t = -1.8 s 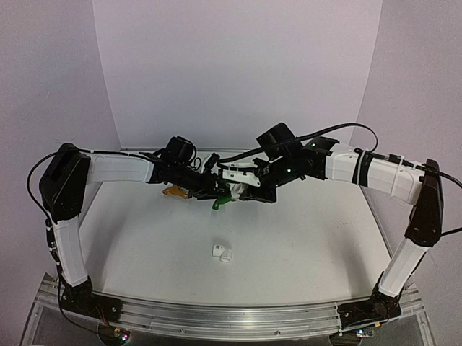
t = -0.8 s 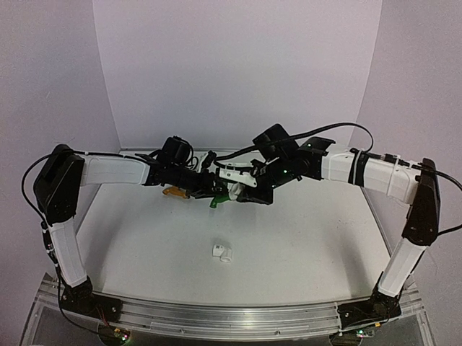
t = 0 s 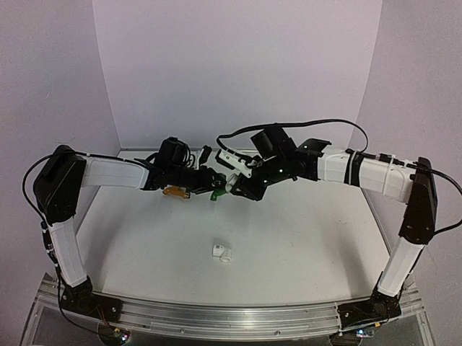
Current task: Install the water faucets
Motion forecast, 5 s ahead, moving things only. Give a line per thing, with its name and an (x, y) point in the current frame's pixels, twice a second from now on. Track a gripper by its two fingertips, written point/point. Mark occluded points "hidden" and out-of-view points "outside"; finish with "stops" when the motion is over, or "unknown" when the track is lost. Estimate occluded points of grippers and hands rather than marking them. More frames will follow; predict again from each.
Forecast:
green faucet: (219, 189) (219, 184) (218, 176) (216, 176) (217, 176) (218, 178) (218, 181) (217, 183) (216, 186) (214, 185) (211, 182)
white pipe elbow fitting: (234, 183) (232, 180) (235, 173) (234, 172) (243, 161) (239, 156) (233, 162) (233, 168) (232, 172) (231, 174) (228, 173)
left gripper: (222, 184)/(220, 178) (220, 179)/(218, 173) (219, 173)/(217, 167) (217, 173)/(215, 167) (217, 173)/(214, 167) (218, 174)/(215, 168) (219, 176)/(215, 171) (218, 179)/(215, 173) (218, 182)/(214, 176) (216, 181)/(213, 176) (213, 178)/(210, 173)
right gripper: (230, 191)/(235, 177) (224, 186)/(233, 175) (230, 177)/(232, 170) (227, 172)/(232, 174) (237, 163)/(242, 162) (237, 163)/(241, 154) (233, 173)/(237, 157) (233, 178)/(238, 162) (233, 182)/(238, 165) (231, 183)/(236, 167) (226, 180)/(232, 167)

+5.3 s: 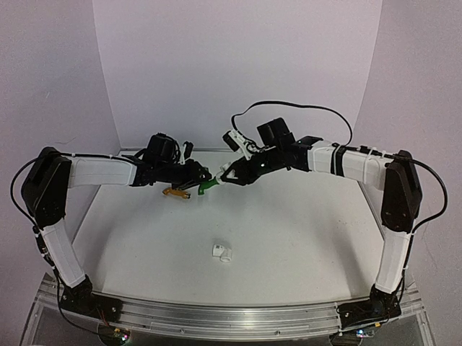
green faucet: (207, 181) (206, 176) (205, 170) (205, 165) (204, 162) (202, 157) (203, 156) (206, 159) (214, 164) (203, 167) (209, 180)
white pipe elbow fitting: (225, 173) (224, 170) (223, 166) (224, 163) (223, 162) (224, 158) (227, 156) (230, 158) (235, 162) (224, 159) (230, 172)
left gripper: (210, 177)/(207, 172) (209, 172)/(206, 166) (208, 167)/(205, 161) (208, 161)/(205, 156) (207, 158)/(204, 153) (204, 154)/(201, 149) (205, 153)/(202, 149) (208, 157)/(204, 152) (215, 162)/(211, 157) (204, 164)/(200, 159) (212, 176)/(208, 171)
right gripper: (221, 178)/(229, 169) (219, 171)/(228, 170) (218, 165)/(227, 170) (217, 160)/(226, 169) (217, 157)/(225, 169) (218, 151)/(223, 164) (222, 150)/(224, 163) (225, 151)/(228, 165) (227, 144)/(235, 170) (236, 142)/(247, 166) (252, 176)/(263, 151)

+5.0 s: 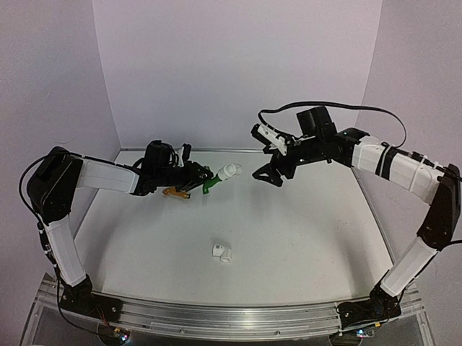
green faucet: (209, 180) (210, 184) (211, 186) (211, 185) (211, 185) (208, 181) (203, 174) (200, 166) (200, 168) (202, 174) (205, 182)
white pipe elbow fitting: (230, 172) (231, 177) (231, 180) (230, 178) (230, 178) (226, 176) (219, 171) (218, 166) (218, 168) (217, 170) (218, 177)
left gripper: (212, 176)/(208, 171) (213, 180)/(209, 175) (214, 182)/(210, 177) (214, 180)/(211, 175) (214, 180)/(211, 174) (212, 177)/(208, 171) (205, 170)/(202, 165) (202, 162)/(199, 157) (203, 165)/(200, 159) (205, 170)/(202, 164) (208, 178)/(205, 172)
right gripper: (253, 175)/(263, 151) (242, 187)/(249, 156) (233, 195)/(237, 160) (228, 193)/(232, 161) (226, 188)/(230, 167) (221, 182)/(227, 169) (212, 172)/(222, 170) (210, 160)/(222, 174) (215, 164)/(227, 178) (231, 178)/(244, 164) (235, 192)/(242, 160)

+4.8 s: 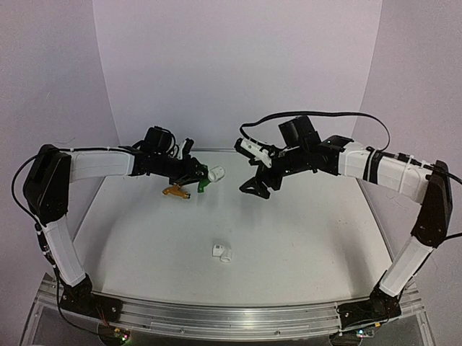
green faucet: (204, 179) (206, 187) (208, 186) (207, 183) (205, 179) (201, 173) (198, 168) (206, 185) (208, 187) (209, 189) (206, 179)
white pipe elbow fitting: (217, 174) (219, 181) (221, 181) (220, 177) (218, 171) (218, 167) (217, 162) (224, 180) (226, 183) (226, 185) (223, 177)
left gripper: (206, 174)/(204, 169) (209, 182)/(207, 177) (211, 182)/(209, 176) (211, 179)/(208, 173) (209, 174)/(206, 169) (205, 169)/(202, 164) (201, 164)/(199, 159) (211, 181)/(208, 175) (213, 184)/(211, 178) (214, 185)/(212, 179) (211, 175)/(209, 169)
right gripper: (239, 189)/(249, 161) (228, 197)/(232, 159) (222, 195)/(224, 169) (217, 188)/(222, 170) (216, 181)/(224, 166) (223, 176)/(229, 162) (229, 170)/(235, 157) (232, 203)/(232, 165) (229, 203)/(222, 173) (225, 199)/(219, 178) (217, 184)/(221, 171)

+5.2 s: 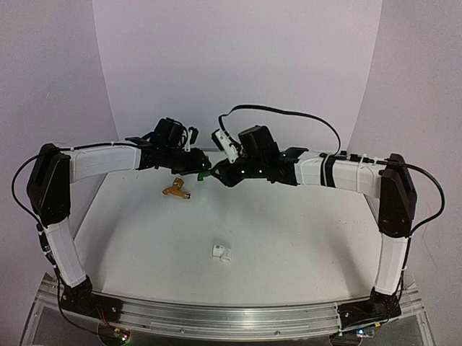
green faucet: (204, 169) (205, 173) (205, 177) (206, 181) (207, 182) (207, 183) (207, 182) (207, 167) (201, 171) (206, 176) (207, 181)
white pipe elbow fitting: (220, 169) (220, 173) (220, 178) (220, 182) (221, 182) (221, 181) (222, 180) (221, 166) (216, 170) (216, 175) (218, 176)
left gripper: (209, 166)/(206, 160) (209, 170)/(207, 164) (209, 174)/(207, 168) (210, 177)/(207, 171) (211, 178)/(209, 172) (211, 178)/(209, 172) (211, 177)/(209, 172) (211, 163)/(208, 157) (204, 168)/(201, 162) (209, 171)/(207, 166) (210, 177)/(208, 171)
right gripper: (211, 172)/(221, 164) (219, 180)/(225, 161) (226, 189)/(230, 158) (231, 196)/(230, 159) (225, 201)/(215, 174) (220, 195)/(215, 174) (215, 187)/(218, 170) (213, 166)/(218, 161) (201, 152)/(215, 162) (231, 190)/(231, 155) (224, 195)/(214, 161)

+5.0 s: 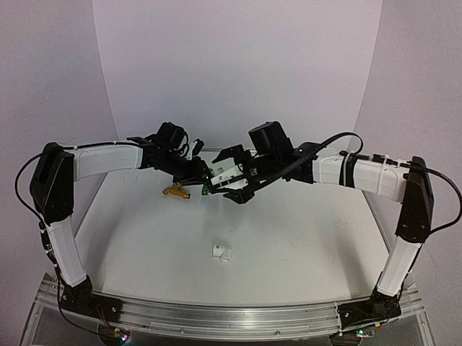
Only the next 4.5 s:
green faucet: (207, 182) (205, 179) (201, 171) (199, 163) (197, 164) (198, 167) (201, 171) (203, 174) (203, 174) (201, 169)
white pipe elbow fitting: (218, 176) (217, 174) (215, 168) (217, 164) (218, 165) (217, 168) stops
left gripper: (210, 177)/(208, 172) (208, 175)/(206, 169) (205, 167)/(203, 161) (203, 159)/(201, 154) (201, 159)/(198, 154) (201, 163)/(198, 158) (206, 167)/(203, 161) (208, 170)/(205, 164) (208, 170)/(205, 164) (206, 165)/(203, 159)
right gripper: (223, 195)/(212, 161) (215, 191)/(210, 167) (206, 176)/(213, 164) (210, 158)/(221, 169) (222, 154)/(233, 165) (244, 174)/(242, 152) (231, 205)/(232, 162) (218, 192)/(214, 159) (215, 188)/(214, 164) (206, 178)/(214, 164)

